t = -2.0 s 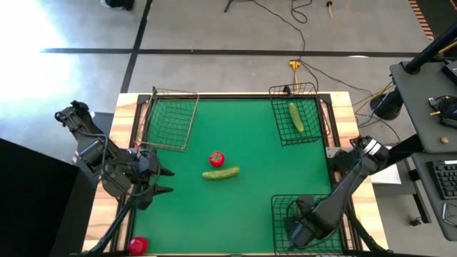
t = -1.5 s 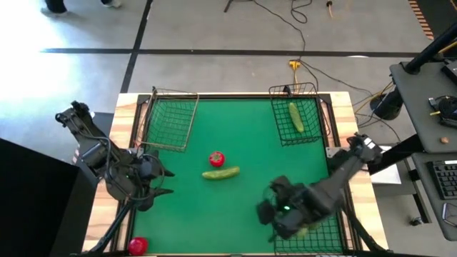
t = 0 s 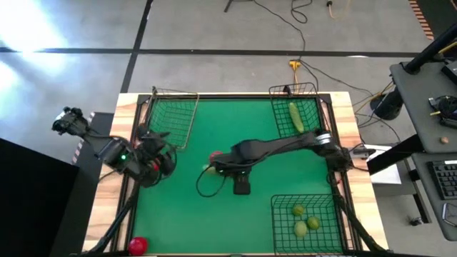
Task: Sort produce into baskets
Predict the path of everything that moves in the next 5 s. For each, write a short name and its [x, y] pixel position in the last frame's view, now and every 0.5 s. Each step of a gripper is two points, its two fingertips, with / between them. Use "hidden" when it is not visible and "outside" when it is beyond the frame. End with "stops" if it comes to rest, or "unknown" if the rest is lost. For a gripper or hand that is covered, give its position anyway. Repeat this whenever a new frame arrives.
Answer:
green cucumber: [221, 171] [252, 149] [284, 127] [292, 119] [286, 120] [281, 121] stops
green cucumber: [296, 117] [296, 117] [297, 118] [299, 119] [302, 121] stops
robot's left gripper: [171, 134]/[178, 144] [169, 121]/[176, 131] [172, 135]/[179, 145] [175, 137]/[181, 147] [175, 137]/[181, 147] [180, 127]/[185, 139] [202, 128]/[205, 140] [216, 132]/[218, 143] [213, 135]/[217, 148] [217, 147]/[217, 162] [220, 151]/[219, 165]
robot's right gripper: [238, 178]/[238, 173] [277, 113]/[282, 109] [299, 123]/[305, 122] [300, 131]/[306, 129] [294, 126]/[305, 124] [253, 111]/[263, 106] [236, 119]/[243, 112] [233, 136]/[239, 128] [232, 143]/[238, 135] [234, 142]/[240, 134] [235, 142]/[242, 133]

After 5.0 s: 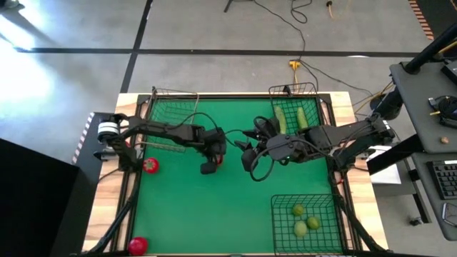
red tomato: [216, 158] [216, 156] [188, 111] [166, 101] [169, 114] [170, 118] [167, 121] [166, 122] [172, 122] stops
robot's left gripper: [220, 151]/[219, 165] [218, 149]/[218, 160] [189, 105]/[195, 116] [161, 99]/[169, 107] [171, 109]/[174, 119] [173, 117]/[178, 126] [170, 113]/[178, 123] [172, 122]/[179, 132] [159, 167]/[166, 180] [154, 165]/[164, 177] [151, 156]/[155, 171]
robot's right gripper: [235, 142]/[242, 133] [236, 139]/[243, 131] [238, 130]/[246, 123] [235, 119]/[243, 113] [232, 127]/[239, 120] [231, 137]/[237, 128] [233, 163]/[237, 152] [232, 165]/[236, 155] [223, 154]/[229, 145] [208, 169]/[215, 159] [208, 173]/[215, 163]

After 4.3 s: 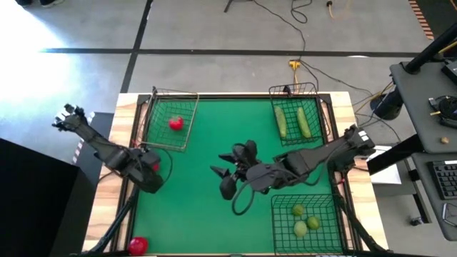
red tomato: [151, 166] [149, 167] [147, 168] [146, 170] hidden hidden hidden hidden [165, 123] [166, 131] [166, 133]
robot's left gripper: [151, 167]/[161, 180] [157, 162]/[163, 175] [150, 161]/[152, 175] [151, 163]/[148, 178] [149, 176]/[146, 192] [143, 187]/[140, 203] [160, 185]/[158, 198] [165, 135]/[169, 148] [165, 116]/[173, 123] [164, 129]/[172, 137] [164, 131]/[172, 140]
robot's right gripper: [212, 165]/[219, 156] [207, 171]/[214, 161] [215, 176]/[222, 167] [217, 181]/[224, 171] [220, 191]/[227, 181] [220, 187]/[228, 178] [220, 188]/[228, 179] [221, 194]/[228, 185] [221, 194]/[228, 185] [221, 200]/[228, 191] [220, 197]/[227, 189]

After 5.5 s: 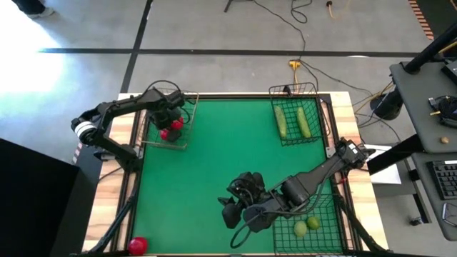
robot's left gripper: [163, 129]/[171, 139] [164, 125]/[173, 134] [165, 135]/[168, 147] [163, 193]/[159, 208] [141, 225]/[136, 244] [139, 232]/[137, 251] [145, 233]/[144, 252] [148, 231]/[148, 246] [147, 194]/[150, 206] [167, 122]/[175, 132] [161, 93]/[168, 103]
robot's right gripper: [219, 198]/[227, 190] [219, 204]/[227, 196] [219, 200]/[227, 192] [212, 184]/[221, 177] [200, 192]/[207, 184] [199, 200]/[206, 192] [201, 207]/[208, 198] [201, 207]/[208, 199] [201, 208]/[208, 199] [209, 220]/[216, 210] [244, 208]/[252, 199]

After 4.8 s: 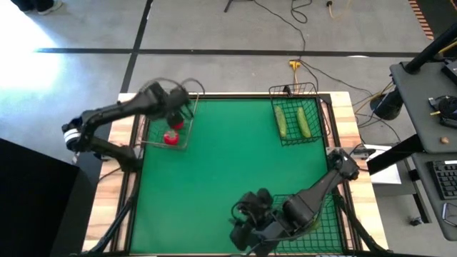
red tomato: [176, 122] [176, 123] [177, 123] [181, 127] stops
red tomato: hidden hidden [168, 111] [176, 112] [182, 112] stops
robot's left gripper: [163, 97]/[170, 108] [166, 101]/[172, 110] [169, 104]/[175, 115] [168, 109]/[175, 120] [171, 109]/[180, 119] [180, 105]/[189, 112] [195, 128]/[197, 135] [179, 154]/[179, 155] [174, 145]/[174, 145] [159, 140]/[159, 140] [166, 147]/[166, 147]
robot's right gripper: [229, 221]/[236, 211] [253, 193]/[260, 183] [257, 176]/[265, 165] [255, 177]/[263, 167] [255, 177]/[263, 168] [251, 178]/[259, 168] [237, 175]/[244, 164] [209, 172]/[210, 166] [205, 163]/[205, 163] [216, 173]/[216, 173] [244, 165]/[244, 165]

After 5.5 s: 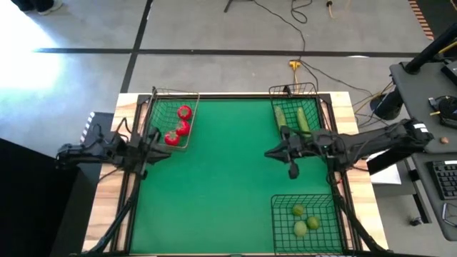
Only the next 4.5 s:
robot's left gripper: [170, 155]/[170, 155] [181, 155]/[181, 156] stops
robot's right gripper: [263, 155]/[263, 155] [283, 155]/[283, 155] [289, 160]/[289, 159] stops

